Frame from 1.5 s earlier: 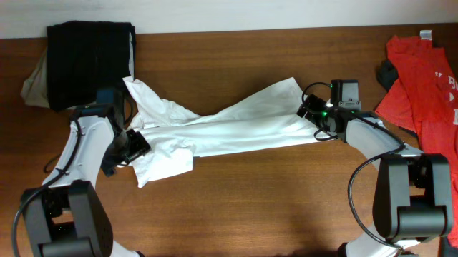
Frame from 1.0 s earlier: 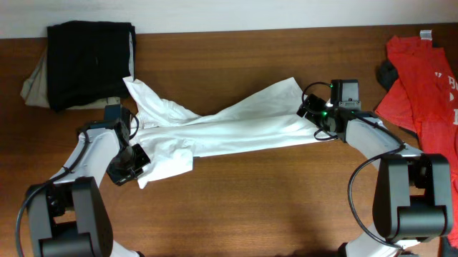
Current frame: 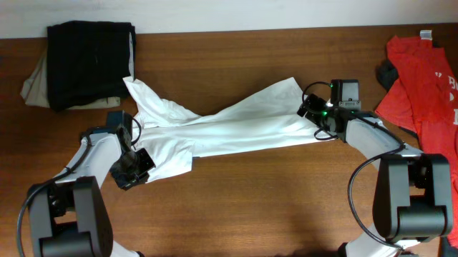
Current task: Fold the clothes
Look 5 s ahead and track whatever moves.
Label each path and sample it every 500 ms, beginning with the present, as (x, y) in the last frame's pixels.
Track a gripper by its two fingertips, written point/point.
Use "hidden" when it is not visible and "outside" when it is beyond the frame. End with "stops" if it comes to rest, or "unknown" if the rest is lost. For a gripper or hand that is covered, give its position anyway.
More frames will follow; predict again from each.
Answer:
white t-shirt: (218, 131) (218, 130) (218, 129) (218, 128) (219, 129) (219, 132) (215, 137) (210, 143) (209, 144) (213, 147) (232, 153)
robot's left gripper: (145, 181)/(145, 181) (141, 148)/(141, 148) (137, 119)/(137, 119) (123, 154)/(148, 137) (140, 156)/(140, 156) (135, 169)/(135, 169) (120, 179)/(120, 179) (110, 169)/(111, 169) (100, 183)/(123, 157) (104, 183)/(126, 156) (105, 163)/(127, 137)
robot's right gripper: (302, 107)/(325, 122) (302, 107)/(325, 122) (302, 107)/(325, 122) (302, 108)/(326, 122) (312, 115)/(312, 115) (310, 122)/(310, 122) (330, 139)/(330, 139) (345, 123)/(348, 126) (306, 134)/(306, 134) (314, 149)/(314, 149) (335, 180)/(335, 180)

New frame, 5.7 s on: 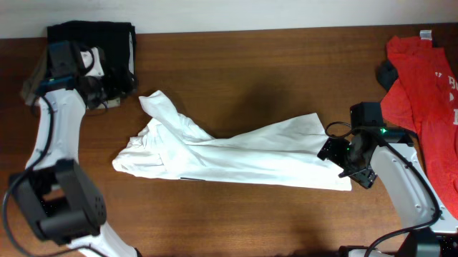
robot's left gripper: (109, 92)/(137, 79) (130, 108)/(155, 99) (142, 106)/(156, 101) (150, 108)/(150, 108) (141, 92)/(141, 92) (154, 92)/(154, 92) (155, 95)/(155, 95) (144, 86)/(144, 86) (136, 103)/(136, 103) stops
robot's right gripper: (325, 157)/(355, 177) (324, 157)/(354, 176) (324, 155)/(354, 174) (324, 149)/(353, 169) (320, 114)/(343, 129) (307, 111)/(322, 118) (307, 118)/(309, 118) (322, 114)/(323, 114) (336, 117)/(340, 120) (323, 124)/(337, 130) (325, 134)/(342, 141)

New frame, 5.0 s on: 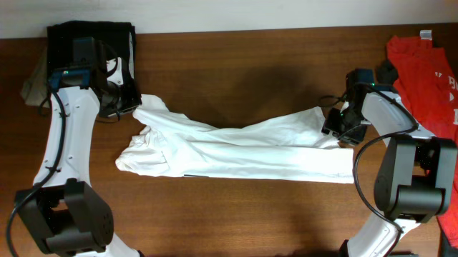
white t-shirt: (232, 147) (232, 147) (232, 147) (233, 145) (232, 144) (236, 149) (239, 151) (240, 153) stops
robot's left gripper: (137, 104)/(137, 104) (137, 104)/(137, 104) (137, 104)/(137, 104) (140, 99)/(140, 99) (126, 114)/(126, 114) (151, 138)/(151, 138) (125, 151)/(125, 151) (129, 155)/(140, 149) (140, 135)/(144, 133) (174, 154)/(174, 154) (168, 163)/(168, 163)
robot's right gripper: (325, 134)/(342, 141) (331, 137)/(340, 140) (334, 139)/(335, 139) (345, 128)/(346, 128) (349, 126)/(350, 126) (349, 142)/(349, 142) (362, 147)/(362, 147) (355, 148)/(366, 152) (348, 140)/(357, 144) (313, 140)/(321, 143) (306, 154)/(315, 157)

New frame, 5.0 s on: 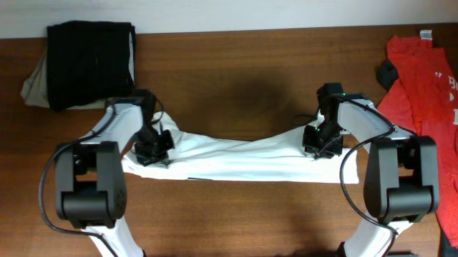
white t-shirt: (239, 156) (226, 156) (209, 157) (200, 158) (207, 158) (217, 157) (226, 152) (218, 152) (209, 153) stops
robot's left gripper: (168, 163)/(168, 163) (142, 162)/(142, 162) (107, 168)/(107, 168) (98, 164)/(119, 137) (100, 162)/(121, 136) (100, 162)/(123, 136) (100, 161)/(124, 136) (110, 156)/(135, 133) stops
robot's right gripper: (306, 154)/(315, 157) (306, 151)/(315, 154) (301, 125)/(331, 135) (303, 140)/(330, 151) (285, 151)/(299, 157) (325, 149)/(326, 150) (294, 129)/(295, 129) (247, 140)/(247, 140) (226, 144)/(228, 144) (216, 152)/(233, 149) (233, 143)/(240, 142)

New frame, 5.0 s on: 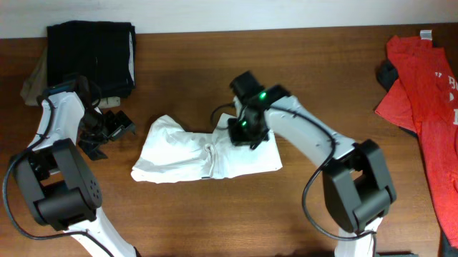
white t-shirt: (208, 151) (208, 152) (208, 152) (208, 152) (216, 152) (221, 150) (201, 144) (187, 140) (195, 143) stops
robot's left gripper: (109, 156)/(134, 134) (109, 156)/(134, 134) (109, 157)/(134, 135) (133, 150)/(158, 134) (154, 154)/(176, 140) (175, 152)/(175, 152) (127, 118)/(128, 118) (175, 115)/(175, 115) (207, 131)/(214, 131) (206, 121)/(232, 122) (200, 142)/(226, 143)
robot's right gripper: (233, 143)/(240, 142) (201, 162)/(208, 161) (214, 117)/(245, 115) (317, 91)/(349, 104) (329, 91)/(360, 105) stops

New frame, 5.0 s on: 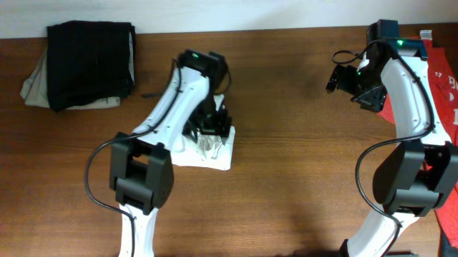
white t-shirt: (196, 143) (213, 149) (212, 150) (213, 148) (214, 147) stops
robot's left gripper: (200, 142)/(226, 143) (234, 163)/(235, 163) (225, 140)/(257, 147) (232, 134)/(247, 135) (240, 132)/(252, 132) (218, 116)/(246, 117) (209, 139)/(217, 138) (232, 158)/(238, 158) (154, 129)/(189, 125) (178, 149)/(203, 144) (196, 149)/(202, 147)

